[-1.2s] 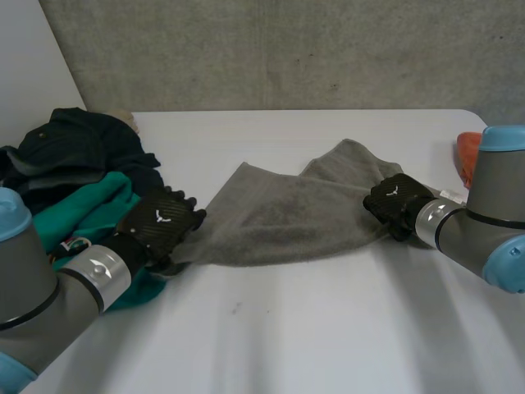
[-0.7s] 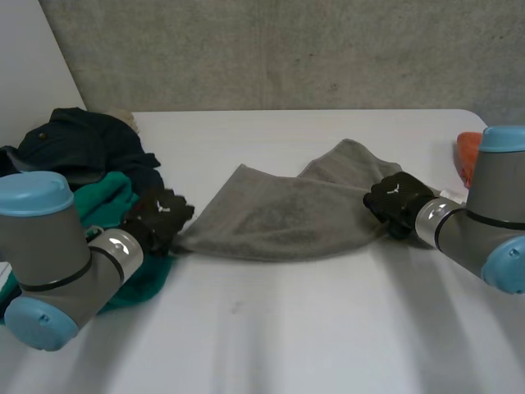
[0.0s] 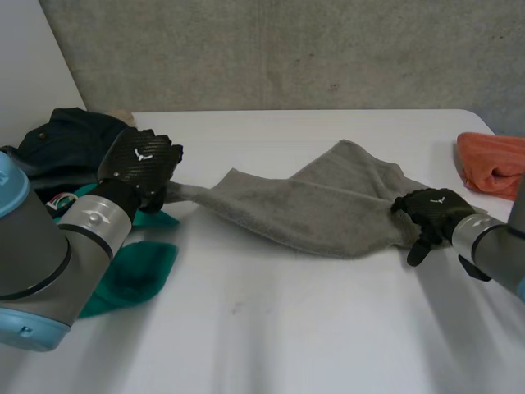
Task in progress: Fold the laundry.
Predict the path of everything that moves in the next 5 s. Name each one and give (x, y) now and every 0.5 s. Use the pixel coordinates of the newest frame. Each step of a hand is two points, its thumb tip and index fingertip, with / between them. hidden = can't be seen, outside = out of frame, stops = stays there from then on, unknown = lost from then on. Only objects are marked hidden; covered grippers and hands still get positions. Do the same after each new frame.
gray towel: (325, 205) (316, 170) (302, 188) (288, 206) (281, 210) (276, 206) (290, 207) (293, 103) (280, 121) (286, 167) (292, 187)
left robot hand: (161, 199)/(171, 182) (134, 150)/(141, 129) (141, 168)/(148, 148) (148, 186)/(154, 167) (147, 192)/(155, 172) (142, 188)/(151, 168) (130, 174)/(140, 155) outside (162, 187)/(163, 163) (161, 200)/(166, 178) (167, 199)/(176, 170)
right robot hand: (412, 261)/(394, 209) (471, 154)/(459, 135) (437, 206)/(419, 175) (404, 258)/(380, 214) (397, 254)/(376, 214) (408, 212)/(395, 186) (455, 172)/(441, 154) (473, 70)/(463, 57) (420, 124)/(411, 109) (424, 189)/(416, 173) (426, 195)/(416, 167)

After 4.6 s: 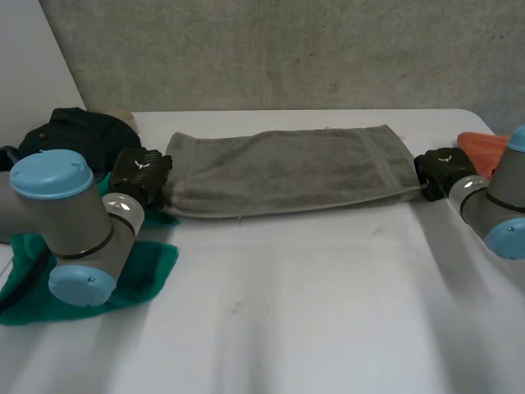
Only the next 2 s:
gray towel: (289, 172) (292, 191) (296, 210) (294, 213) (292, 213)
left robot hand: (161, 203)/(167, 182) (168, 198)/(179, 167) (176, 194)/(191, 152) (166, 184)/(176, 128) (158, 178)/(163, 112)
right robot hand: (428, 195)/(421, 180) (425, 195)/(414, 164) (422, 194)/(408, 148) (409, 179)/(398, 125) (399, 167)/(391, 110)

